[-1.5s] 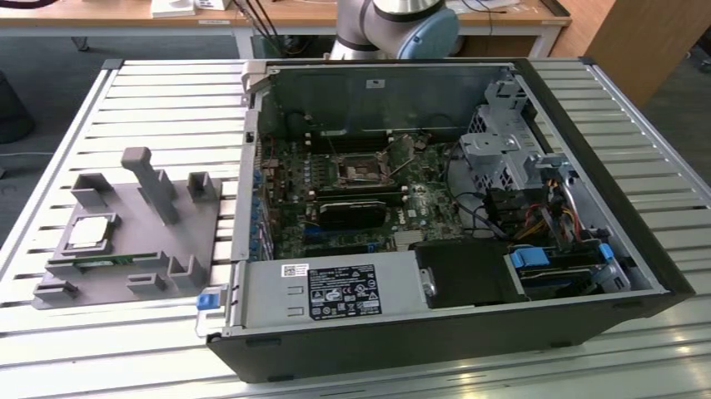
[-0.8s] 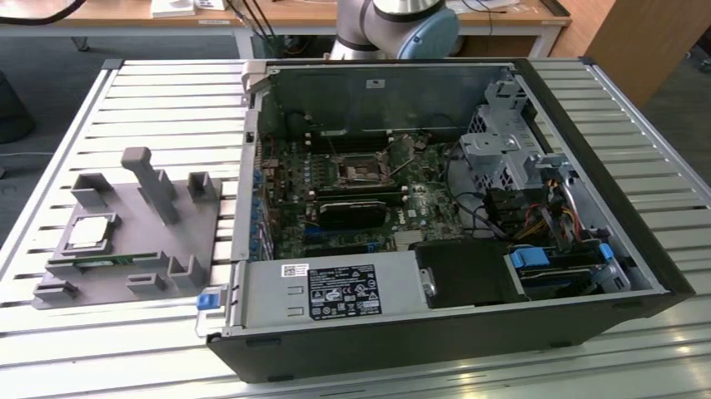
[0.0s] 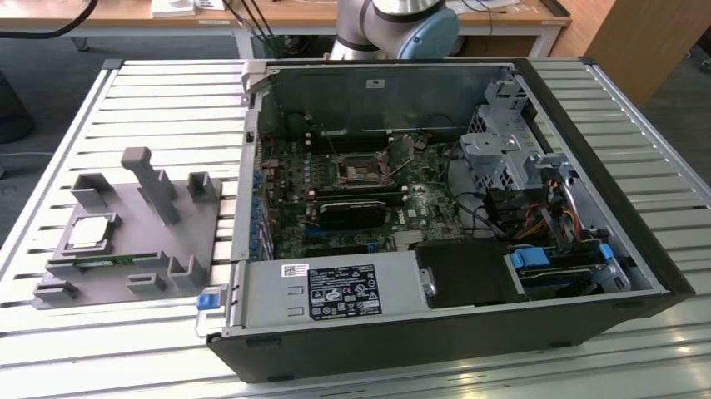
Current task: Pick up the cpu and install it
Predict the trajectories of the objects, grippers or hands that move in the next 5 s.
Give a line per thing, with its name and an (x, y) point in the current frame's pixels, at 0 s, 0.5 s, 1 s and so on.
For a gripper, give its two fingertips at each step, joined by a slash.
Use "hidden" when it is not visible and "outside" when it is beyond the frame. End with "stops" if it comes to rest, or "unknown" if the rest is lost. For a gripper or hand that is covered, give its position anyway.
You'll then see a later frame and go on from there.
gripper: outside (4, 181)/(3, 181) (7, 185)/(7, 185) (10, 188)/(10, 188) (13, 191)/(12, 191) (15, 194)/(15, 194) (22, 197)/(13, 198) (33, 201)/(6, 201) (44, 203)/outside (50, 206)/outside (54, 209)/(3, 209)

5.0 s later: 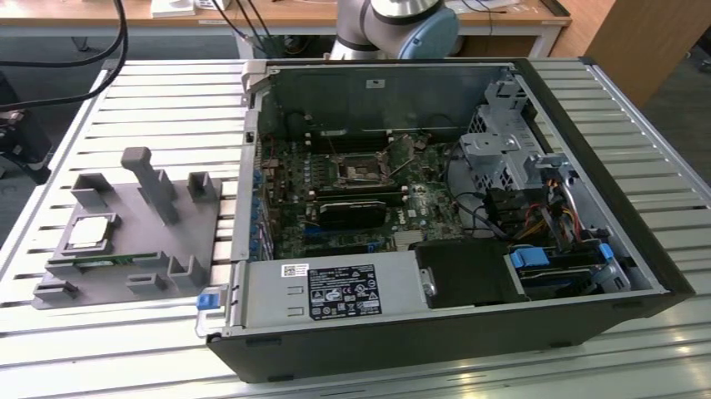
gripper: (54, 209)/(3, 209) (57, 212)/(7, 213) (61, 216)/(11, 217) (65, 220)/(16, 220) (69, 224)/(21, 224) (73, 227)/(25, 228) (76, 230)/(29, 231) (78, 232)/(31, 233) (79, 233)/(32, 234) stops

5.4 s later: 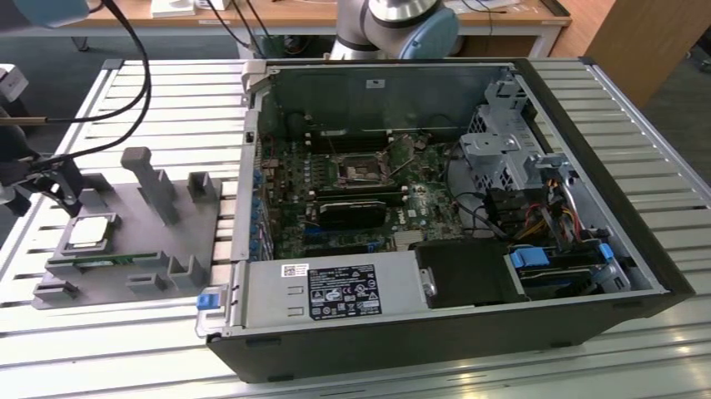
gripper: (84, 237)/(39, 238) (89, 237)/(44, 237) (91, 237)/(46, 238) (91, 239)/(45, 239) (90, 240)/(45, 241) (90, 241)/(45, 242) (92, 241)/(47, 242) (97, 241)/(51, 242) (99, 244)/(54, 245) (105, 245)/(61, 247) (107, 245)/(62, 246)

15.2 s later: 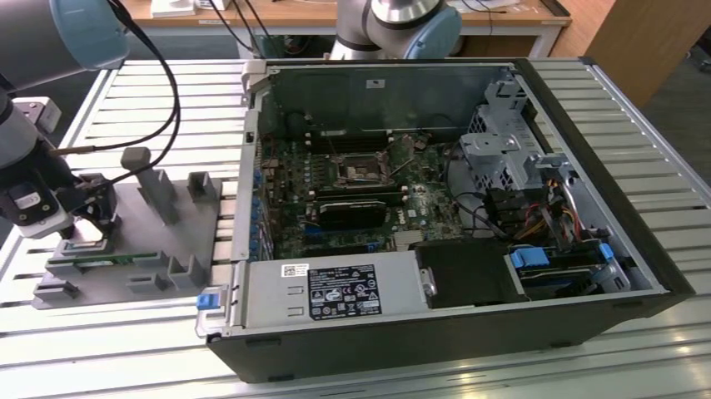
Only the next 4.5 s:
silver square cpu: (88, 231) (86, 228) (83, 225) (80, 222) (76, 219) (73, 216) (70, 213) (68, 210) stops
gripper: (115, 253)/(83, 257) (114, 252)/(82, 256) (111, 249)/(79, 253) (109, 247)/(76, 251) (106, 244)/(72, 248) (103, 241)/(69, 244) (99, 237)/(65, 241) (97, 235)/(63, 239) stops

